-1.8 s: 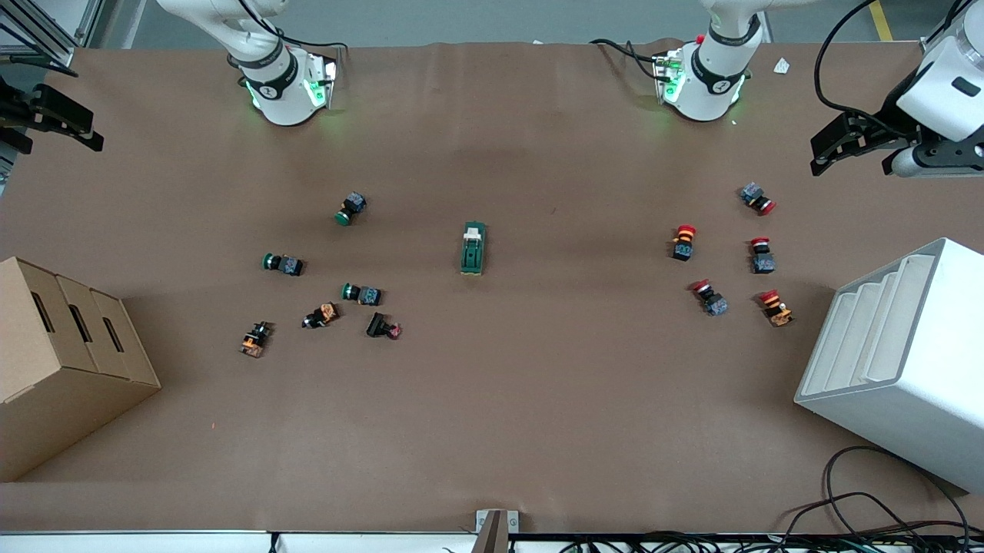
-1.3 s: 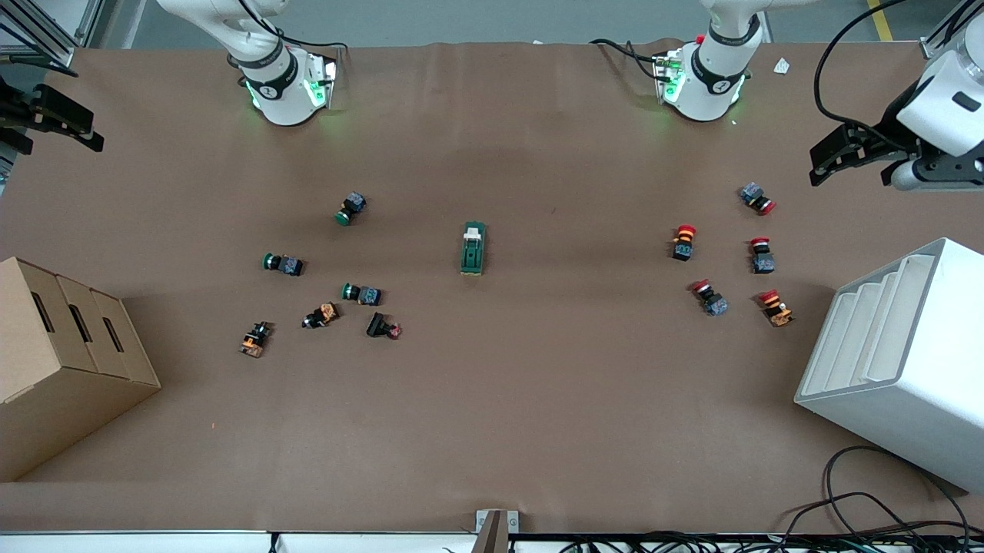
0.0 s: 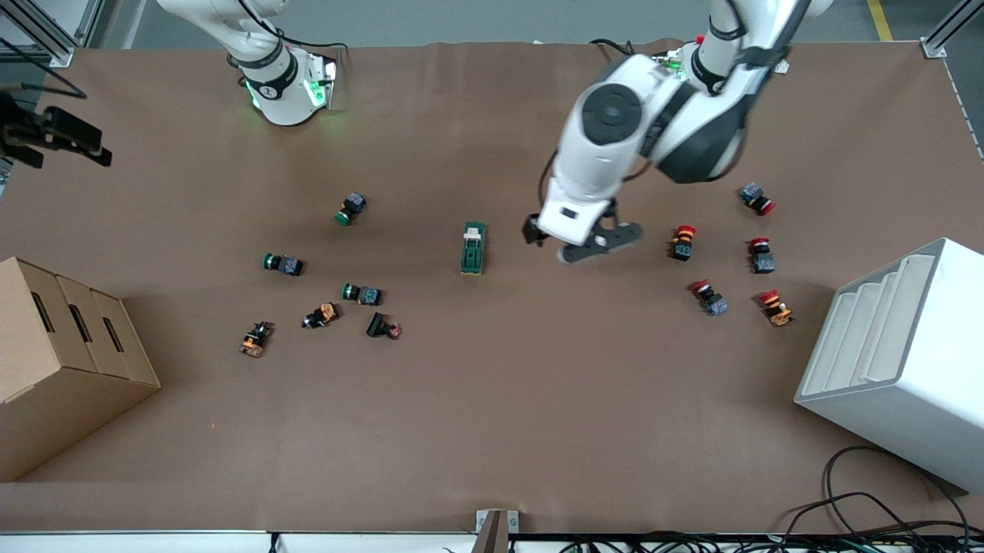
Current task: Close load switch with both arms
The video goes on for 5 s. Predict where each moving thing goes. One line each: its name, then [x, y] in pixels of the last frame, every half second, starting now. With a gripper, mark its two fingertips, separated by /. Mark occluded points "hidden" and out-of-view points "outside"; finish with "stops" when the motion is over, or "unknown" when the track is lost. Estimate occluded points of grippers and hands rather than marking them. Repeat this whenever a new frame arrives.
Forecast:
robot's left gripper: [539, 242]/[585, 227] [480, 222]/[518, 204] [462, 209]/[498, 194] [454, 207]/[490, 199] [456, 220]/[492, 218] stops
robot's right gripper: [44, 162]/[108, 160] [94, 204]/[150, 208] [189, 216]/[235, 233] [312, 226]/[350, 249] [397, 237]/[431, 261] [426, 244]/[456, 267] [442, 240]/[473, 260] [459, 235]/[488, 255] [470, 226]/[499, 245] stops

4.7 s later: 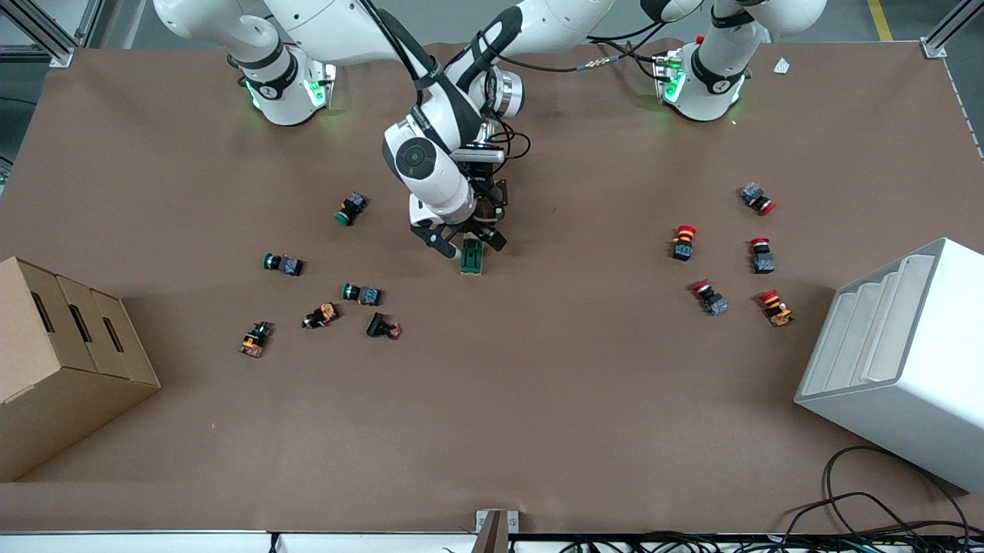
white load switch lever: [472, 235] [471, 240] [469, 245] [469, 248] hidden hidden hidden [470, 267] stops
robot's left gripper: [456, 223]/[493, 225] [456, 223]/[493, 225] [456, 223]/[493, 225] [456, 223]/[493, 225] [456, 223]/[493, 225] [456, 223]/[493, 225] [456, 223]/[493, 225] [456, 223]/[493, 225] [456, 224]/[492, 225] [447, 223]/[486, 219] [466, 259]/[511, 248]
robot's right gripper: [470, 228]/[498, 247] [469, 233]/[496, 253] [467, 243]/[493, 266] [470, 250]/[496, 273] [472, 255]/[499, 278] [470, 265]/[496, 289] [470, 270]/[495, 294] [460, 273]/[487, 297] [361, 279]/[399, 297] [204, 259]/[253, 263] [76, 245]/[135, 245]

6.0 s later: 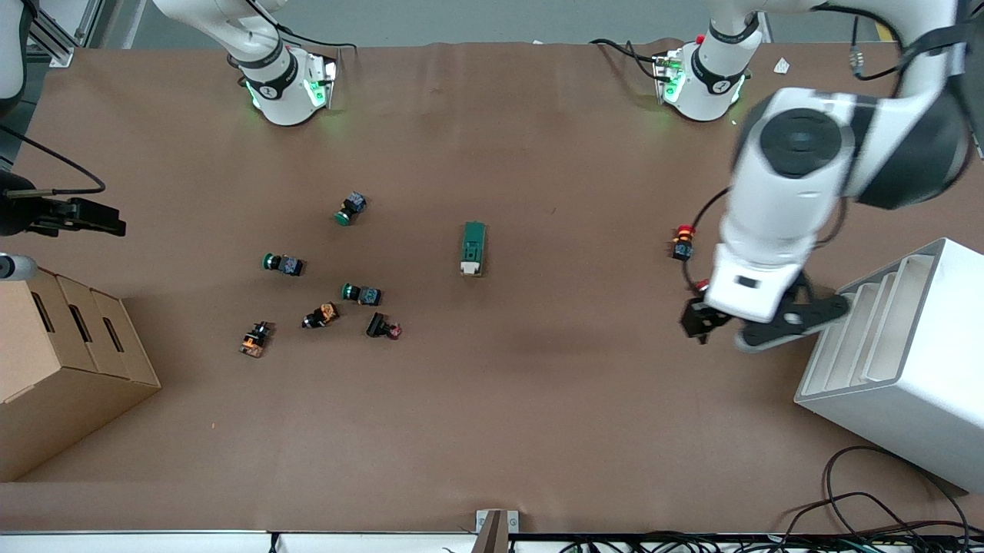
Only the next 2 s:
robot's left gripper: [702, 340]/[759, 320] [789, 294]/[849, 278] [837, 220]/[900, 208] [828, 190]/[890, 186] [811, 165]/[875, 165]
robot's right gripper: [58, 231]/[121, 230] [55, 219]/[118, 217] [47, 203]/[110, 201] [54, 187]/[118, 187] [44, 160]/[110, 160]

